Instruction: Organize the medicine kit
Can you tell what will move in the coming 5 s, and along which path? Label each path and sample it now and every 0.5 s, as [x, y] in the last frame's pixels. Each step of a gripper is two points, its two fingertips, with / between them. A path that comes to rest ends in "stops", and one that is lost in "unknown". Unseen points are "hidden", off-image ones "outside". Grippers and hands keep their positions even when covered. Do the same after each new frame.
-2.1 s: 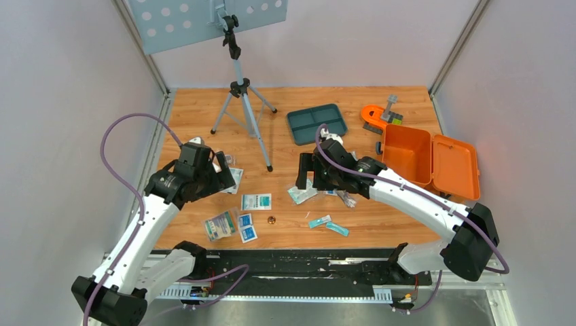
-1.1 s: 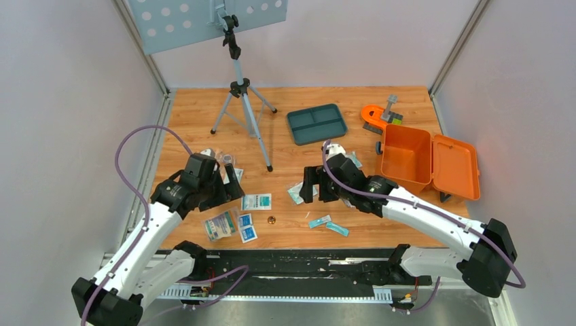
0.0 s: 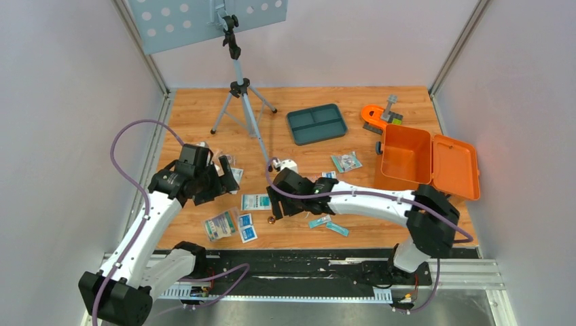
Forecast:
small round copper tin: [271, 220] hidden hidden hidden hidden hidden hidden hidden hidden hidden [309, 116]
robot's right gripper: [275, 212]/[292, 206] [269, 222]/[282, 214] [269, 220]/[278, 214] [270, 220]/[277, 215] [274, 219]/[280, 215] [283, 198]/[289, 195] [296, 147]/[304, 145] [301, 119]/[308, 119] [303, 117]/[310, 116] [301, 119]/[315, 118] [319, 132]/[337, 131]

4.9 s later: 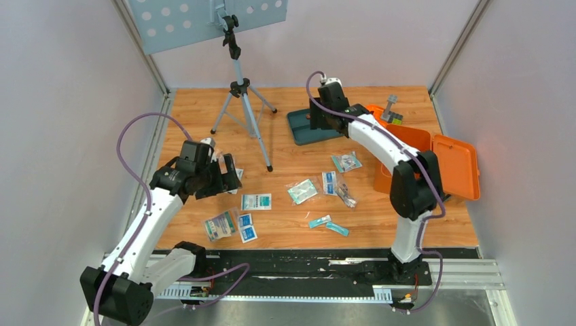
clear bag of white gauze: [302, 191] [302, 191] [302, 191] [302, 191] [301, 191] [301, 191] [301, 191] [301, 191] [297, 191] [290, 193] [290, 193]
bag of blue and white wipes: [329, 183] [329, 183] [329, 183] hidden hidden hidden hidden [329, 184] [325, 188] [319, 194] [320, 193]
robot's right gripper: [314, 124]/[331, 123] [323, 167]/[340, 166] [309, 188]/[323, 189] [316, 191]/[328, 194] [313, 189]/[323, 192] [312, 190]/[322, 193] [306, 191]/[315, 194] [309, 181]/[326, 186] [301, 189]/[317, 192] [296, 188]/[312, 192] [295, 189]/[310, 193]

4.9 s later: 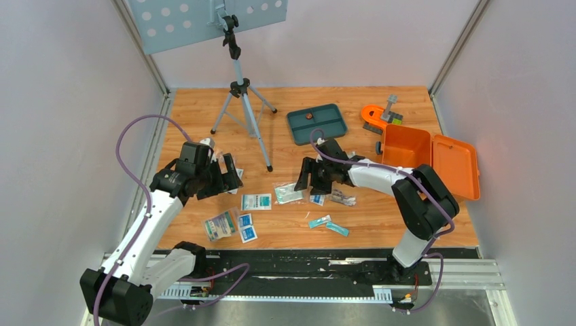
clear bag of white gauze: [290, 193] [290, 193] [287, 193] [286, 193] [286, 193] [287, 191] [287, 190] [307, 161] [316, 134] [310, 124] [315, 123]
robot's left gripper: [218, 192]/[242, 184] [218, 192]/[242, 184] [241, 198]/[255, 191] [262, 195]/[270, 191] [271, 196]/[273, 195] [272, 194]/[275, 192] [270, 194]/[273, 193] [253, 182]/[272, 176] [236, 177]/[257, 171] [223, 177]/[246, 170] [222, 177]/[245, 170]
robot's right gripper: [295, 189]/[310, 193] [301, 189]/[317, 192] [293, 193]/[307, 197] [295, 191]/[307, 198] [294, 191]/[305, 198] [294, 191]/[302, 198] [300, 196]/[301, 197] [310, 169]/[311, 169] [316, 122]/[317, 123] [308, 119]/[308, 119] [321, 116]/[322, 116]

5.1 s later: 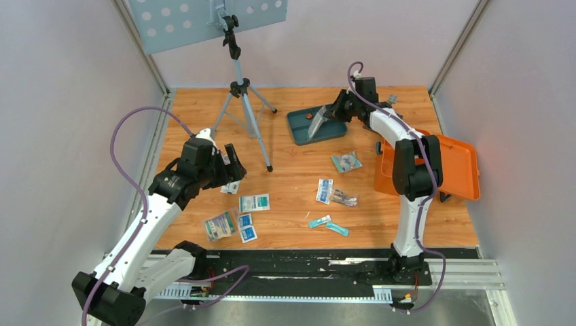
small round copper tin: [309, 116] [309, 116] [309, 116] [309, 116] [309, 117] [309, 126] [306, 136] stops
clear bag of white gauze: [318, 122] [317, 132] [316, 132] [316, 133] [316, 133] [314, 143] [310, 153] stops
dark teal divided tray: [317, 123] [317, 123] [317, 123] [317, 123] [317, 125] [316, 135] [312, 145] stops
robot's right gripper: [325, 115]/[326, 115] [327, 124]/[334, 128] [331, 125]/[335, 126] [316, 130]/[317, 130] [316, 134]/[317, 134] [313, 145]/[314, 145] [308, 153]/[311, 153] [318, 141]/[321, 141] [321, 153]/[323, 153] [319, 139]/[321, 139] [315, 156]/[317, 156]

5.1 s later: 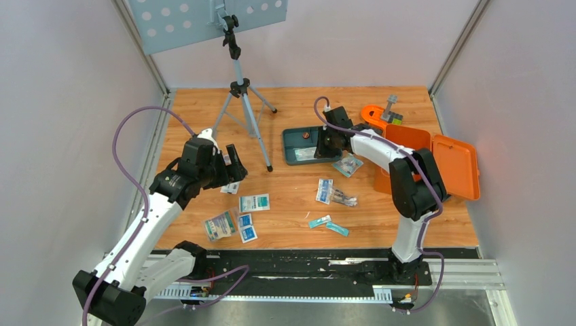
narrow teal and white sachet: [320, 222] [320, 222] [320, 222] [320, 222] [320, 222] [320, 222] [318, 223] [315, 221] [312, 219] [308, 218] [302, 215]
robot's right gripper: [315, 156]/[317, 156] [315, 156]/[317, 157] [314, 157]/[315, 157] [313, 156]/[317, 156] [316, 141]/[325, 142] [320, 201]/[330, 203] [314, 215]/[325, 217] [308, 214]/[319, 217] [305, 209]/[317, 211] [302, 219]/[317, 222] [298, 210]/[306, 211]

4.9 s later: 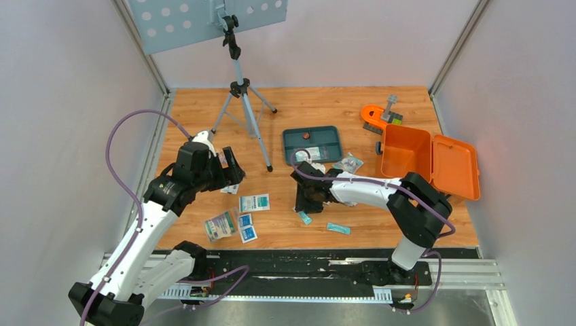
narrow teal and white sachet: [302, 215] [302, 215] [303, 215] [305, 214] [325, 160] [324, 136] stops
robot's right gripper: [298, 210]/[307, 212] [297, 213]/[308, 212] [301, 217]/[310, 215] [305, 214]/[306, 214] [322, 157]/[324, 157] [326, 134]/[327, 134] [325, 129]/[326, 131] [321, 126]/[326, 135] [326, 136]/[335, 141] [328, 221]/[341, 222] [336, 231]/[347, 231]

